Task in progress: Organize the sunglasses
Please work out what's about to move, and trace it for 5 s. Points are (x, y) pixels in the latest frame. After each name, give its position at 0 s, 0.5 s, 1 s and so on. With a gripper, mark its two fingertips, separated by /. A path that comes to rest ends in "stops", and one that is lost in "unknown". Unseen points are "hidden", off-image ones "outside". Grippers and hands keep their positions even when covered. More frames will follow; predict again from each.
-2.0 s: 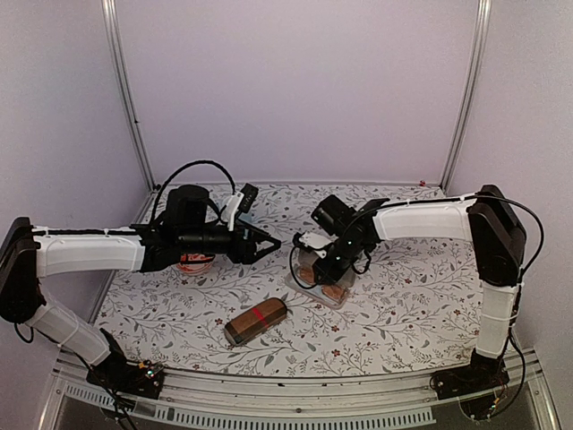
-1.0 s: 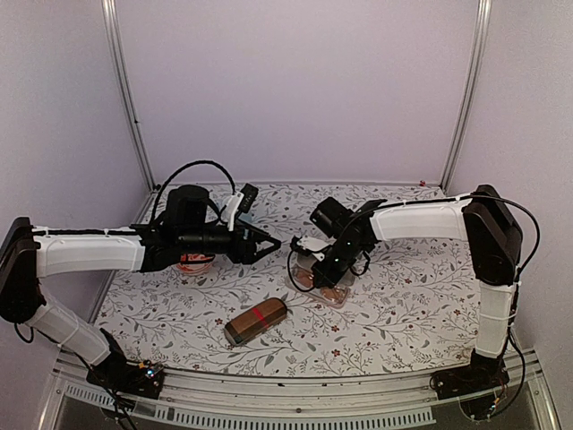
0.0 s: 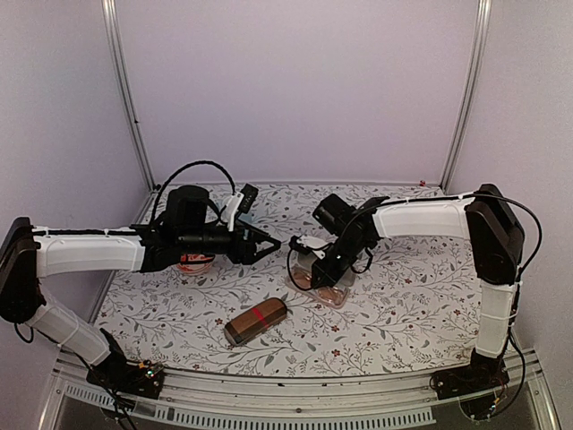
robot's left gripper: (268, 236)/(279, 244) (268, 237)/(279, 245) (267, 236)/(279, 245) (267, 236)/(279, 245) (267, 237)/(279, 245) (268, 243)/(283, 254) (273, 269)/(289, 279) (281, 277)/(296, 290) (287, 283)/(302, 296) stops
robot's right gripper: (314, 285)/(315, 284) (316, 287)/(317, 286) (315, 289)/(316, 288) (314, 291)/(318, 286) (316, 290)/(324, 282) (315, 269)/(327, 258) (335, 253)/(348, 246) (334, 258)/(342, 255) (334, 261)/(338, 259) (332, 263)/(335, 262) (324, 282)/(326, 281)

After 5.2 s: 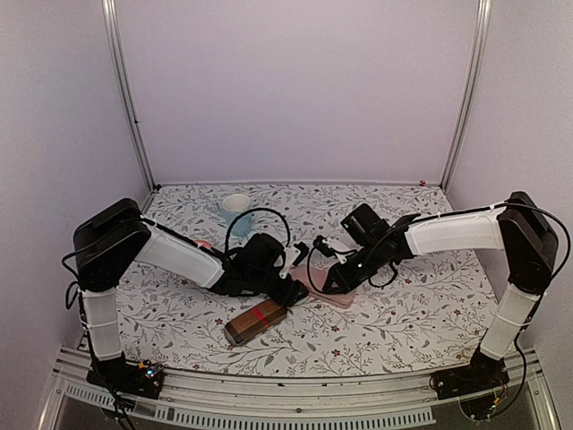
pink glasses case: (323, 286) (323, 286) (323, 286) (323, 286) (323, 286) (323, 286) (327, 287) (340, 291) (356, 297) stops
robot's left gripper: (292, 283)/(307, 295) (286, 291)/(303, 306) (282, 286)/(299, 301) (284, 270)/(303, 279) (286, 276)/(304, 283) (279, 284)/(297, 291) (289, 280)/(305, 286) (312, 305)/(323, 315) (332, 314)/(338, 329) (272, 252)/(295, 268) (197, 214)/(231, 219)
robot's right gripper: (325, 290)/(327, 289) (327, 278)/(336, 273) (349, 289)/(365, 285) (347, 295)/(362, 292) (347, 293)/(361, 290) (347, 291)/(363, 289) (347, 293)/(363, 290) (358, 286)/(375, 284) (368, 274)/(388, 271) (370, 251)/(400, 246) (390, 212)/(424, 211)

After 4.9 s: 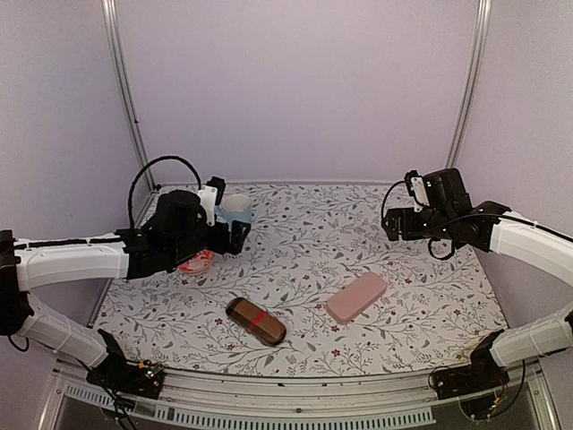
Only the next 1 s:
robot's left gripper: (215, 218)/(248, 227) (172, 212)/(207, 214) (163, 210)/(198, 214)
robot's right gripper: (383, 223)/(417, 220) (403, 203)/(438, 202) (416, 195)/(451, 195)

